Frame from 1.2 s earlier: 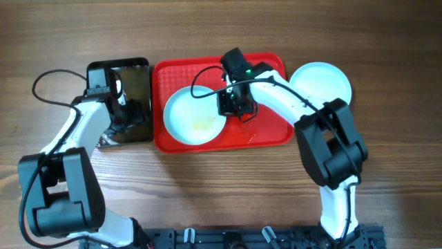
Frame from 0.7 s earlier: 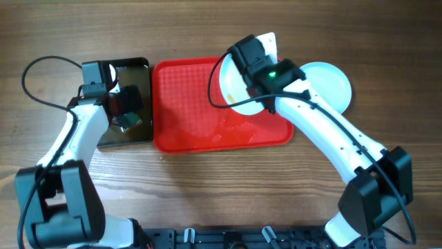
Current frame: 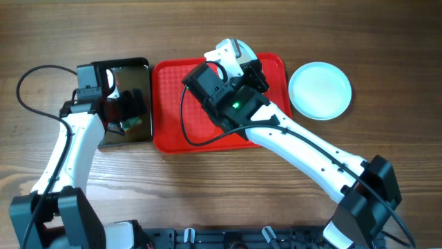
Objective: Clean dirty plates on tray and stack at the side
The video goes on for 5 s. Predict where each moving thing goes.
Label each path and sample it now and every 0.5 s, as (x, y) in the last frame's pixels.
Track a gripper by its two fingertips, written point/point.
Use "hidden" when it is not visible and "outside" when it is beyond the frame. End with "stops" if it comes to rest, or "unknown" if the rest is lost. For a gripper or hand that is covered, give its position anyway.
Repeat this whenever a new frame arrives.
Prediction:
pale blue plate: (239, 68) (269, 72) (292, 80) (314, 88) (320, 91) stops
robot's left gripper: (116, 114)/(146, 102) (116, 116)/(146, 104) (116, 116)/(146, 104) (132, 124)/(163, 116) (120, 147)/(155, 140) (112, 168)/(150, 164) (112, 169)/(150, 166) (112, 169)/(150, 166) (112, 169)/(150, 166) (112, 169)/(150, 166) (116, 141)/(152, 141)
robot's right gripper: (258, 62)/(258, 62) (332, 69)/(332, 69) (343, 87)/(355, 97) (265, 100)/(295, 101) (293, 119)/(329, 120) (297, 127)/(333, 128) (311, 116)/(352, 113) (321, 122)/(365, 116) (308, 130)/(346, 123) stops

